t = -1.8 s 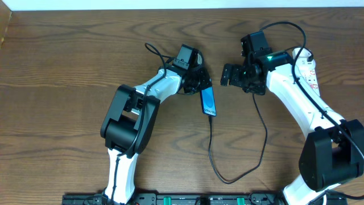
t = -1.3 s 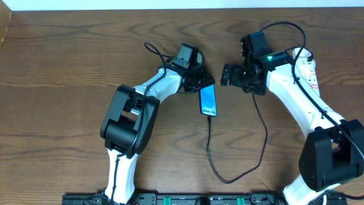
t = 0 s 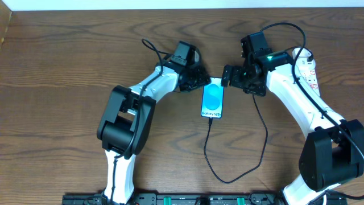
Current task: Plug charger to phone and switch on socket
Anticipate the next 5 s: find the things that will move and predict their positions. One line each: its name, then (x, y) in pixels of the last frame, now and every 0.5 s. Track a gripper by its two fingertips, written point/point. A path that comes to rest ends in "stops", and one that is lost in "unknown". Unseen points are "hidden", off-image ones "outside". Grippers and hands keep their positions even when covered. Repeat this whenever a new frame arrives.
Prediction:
robot's left gripper: (199, 85)/(208, 81) (170, 84)/(180, 82) (156, 68)/(181, 71) (155, 74)/(180, 76) stops
robot's right gripper: (223, 82)/(249, 89) (223, 80)/(248, 87) (223, 80)/(248, 87) (221, 82)/(246, 89) (236, 70)/(264, 74) (273, 52)/(302, 59) (321, 51)/(351, 62) (315, 61)/(340, 70) (305, 61)/(327, 69) (295, 56)/(317, 61) (294, 60)/(316, 64)

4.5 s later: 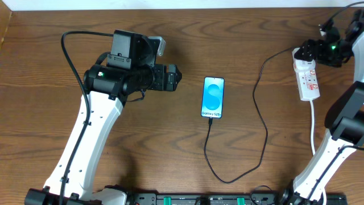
robot's left gripper: (155, 74)/(180, 76) (155, 75)/(180, 76) (155, 75)/(180, 76) (155, 74)/(180, 76) (155, 74)/(180, 76) (155, 74)/(180, 76) (155, 74)/(180, 76) (155, 74)/(180, 76) (153, 74)/(179, 76) (145, 72)/(172, 74) (129, 82)/(158, 84)
robot's right gripper: (295, 56)/(317, 61) (294, 60)/(316, 64) (292, 66)/(313, 70) (292, 66)/(312, 71) (291, 66)/(310, 73) (306, 65)/(331, 78) (322, 59)/(353, 73) stops

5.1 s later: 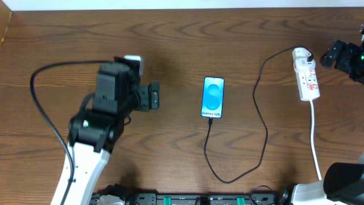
robot's left gripper: (128, 85)/(157, 87) (120, 98)/(148, 100) (107, 107)/(135, 107) (104, 116)/(131, 114) stops
robot's right gripper: (322, 59)/(354, 74) (323, 60)/(354, 74) (323, 60)/(354, 74) (323, 60)/(354, 74) (323, 60)/(354, 74) (323, 60)/(354, 74) (323, 60)/(354, 74) (323, 60)/(354, 74) (320, 46)/(352, 58) (298, 32)/(333, 38) (281, 55)/(314, 58)

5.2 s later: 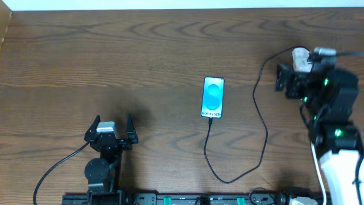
robot's right gripper: (278, 68)/(310, 69) (269, 102)/(299, 101) (268, 114)/(298, 113) (273, 114)/(303, 114) stops

